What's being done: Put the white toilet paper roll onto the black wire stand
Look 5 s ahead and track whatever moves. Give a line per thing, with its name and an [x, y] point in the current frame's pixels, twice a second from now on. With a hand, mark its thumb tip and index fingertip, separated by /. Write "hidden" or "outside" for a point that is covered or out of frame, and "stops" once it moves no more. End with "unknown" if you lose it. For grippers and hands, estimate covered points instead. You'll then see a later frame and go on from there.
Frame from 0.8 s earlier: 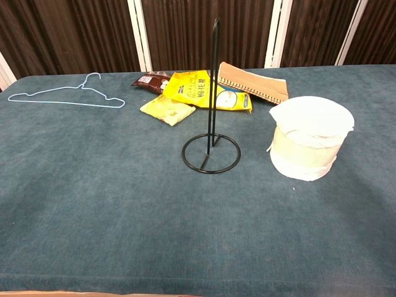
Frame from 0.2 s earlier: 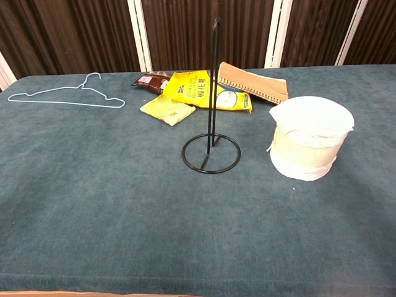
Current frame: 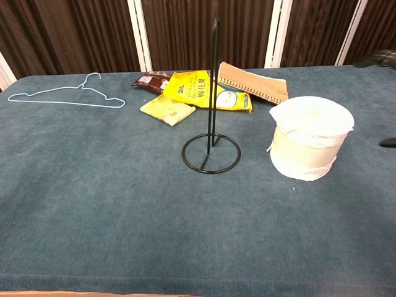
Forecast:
white toilet paper roll: [309, 137] [309, 137] [307, 138] [307, 117] [308, 38] [254, 5] [230, 0] [233, 7] [234, 33] [210, 125] [206, 131]
five-fingered robot hand: [380, 144]/[354, 65] [338, 145]/[318, 82] [315, 151]/[301, 96] [313, 131]/[303, 76] [322, 35]/[311, 14] outside outside [234, 0]/[231, 0] [228, 28]/[231, 0] [249, 30]/[244, 0] [308, 35]/[303, 0]

